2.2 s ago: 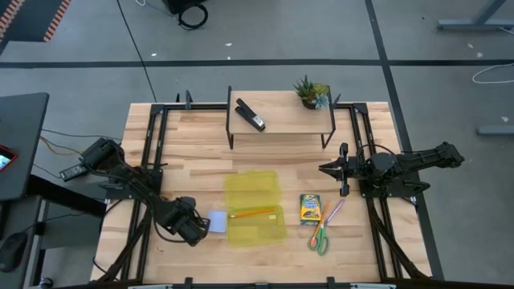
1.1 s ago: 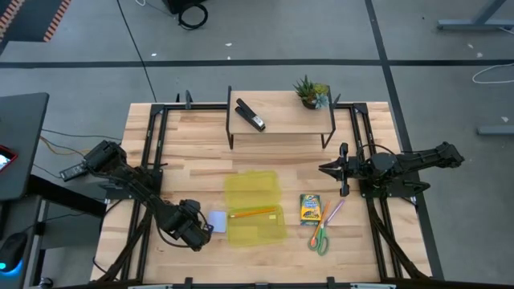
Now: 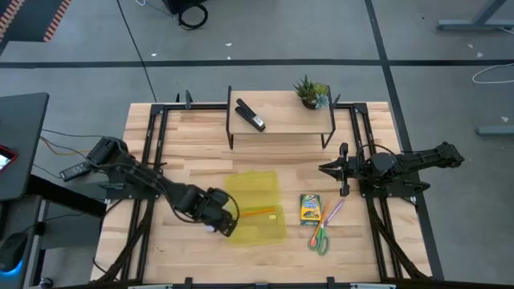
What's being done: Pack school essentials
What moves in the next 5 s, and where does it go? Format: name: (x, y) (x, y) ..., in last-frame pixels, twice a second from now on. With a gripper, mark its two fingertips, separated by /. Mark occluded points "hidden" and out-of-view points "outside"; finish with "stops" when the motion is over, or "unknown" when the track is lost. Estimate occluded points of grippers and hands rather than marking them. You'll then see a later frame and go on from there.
robot's left gripper: (221, 220)/(224, 222) (241, 215)/(243, 217) (252, 219)/(254, 222) (241, 220)/(242, 224) (237, 216)/(238, 220) (237, 213)/(238, 220) (237, 211)/(239, 221) (237, 195)/(239, 201) (226, 168)/(228, 171) (213, 164)/(213, 164) (212, 184)/(213, 191)

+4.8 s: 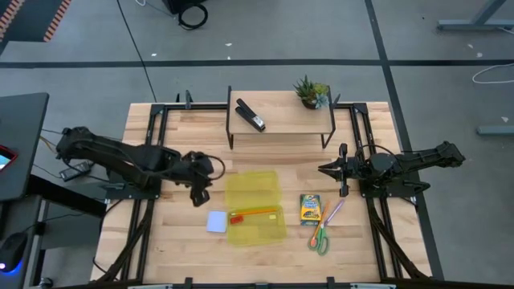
robot's left gripper: (211, 180)/(212, 184) (211, 192)/(213, 203) (215, 203)/(216, 216) (219, 211)/(219, 223) (216, 214)/(217, 231) (217, 212)/(215, 233) (220, 212)/(219, 234) stops

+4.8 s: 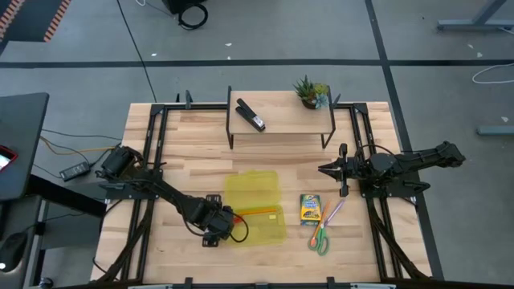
robot's left gripper: (220, 213)/(219, 232) (221, 215)/(220, 231) (219, 214)/(219, 230) (219, 213)/(220, 228) (215, 209)/(217, 225) (219, 210)/(221, 226) (218, 212)/(220, 229) (217, 211)/(220, 231) (212, 215)/(209, 235) (212, 205)/(207, 224) (213, 209)/(211, 228)

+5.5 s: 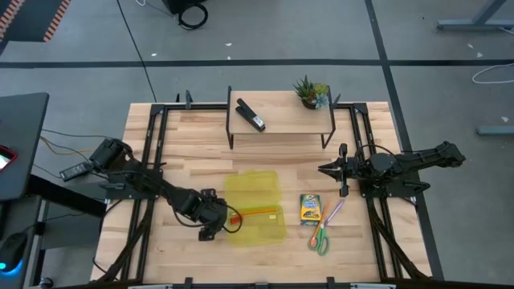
lavender sticky note pad: hidden hidden hidden hidden (216, 223) (216, 227) (215, 230) (214, 233) stops
robot's left gripper: (217, 208)/(217, 228) (217, 211)/(218, 231) (216, 213)/(217, 230) (216, 212)/(217, 226) (215, 214)/(217, 223) (214, 218)/(215, 221) (213, 220)/(213, 220) (209, 223)/(209, 223) (208, 223)/(208, 223) (210, 222)/(208, 232) (206, 223)/(202, 231)

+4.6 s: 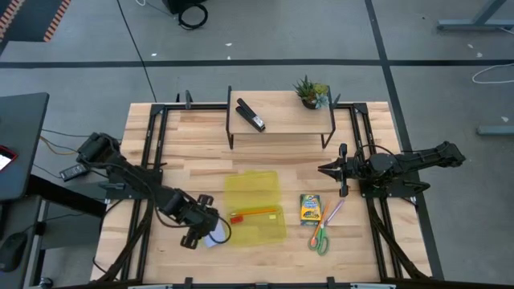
robot's left gripper: (211, 222)/(207, 233) (208, 223)/(204, 231) (209, 217)/(204, 226) (216, 217)/(211, 226) (221, 221)/(217, 230) (222, 222)/(217, 230) (223, 223)/(219, 230) (223, 226)/(220, 231) (222, 226)/(221, 228) (221, 227)/(221, 227) (219, 229)/(219, 229)

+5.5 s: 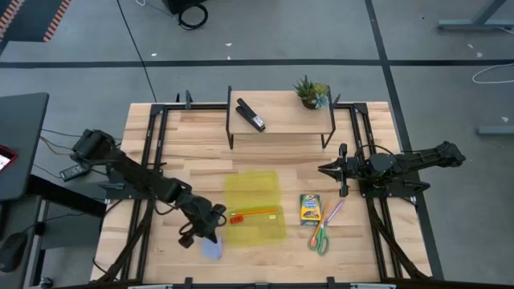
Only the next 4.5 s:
lavender sticky note pad: (211, 247) (222, 244) (242, 234) (248, 230) (243, 232) stops
robot's left gripper: (217, 242)/(217, 242) (226, 239)/(226, 239) (248, 229)/(248, 229) (257, 223)/(257, 223) (252, 225)/(252, 225) (249, 226)/(249, 226) (249, 223)/(248, 229) (247, 221)/(247, 230) (251, 207)/(251, 214) (248, 199)/(248, 200)

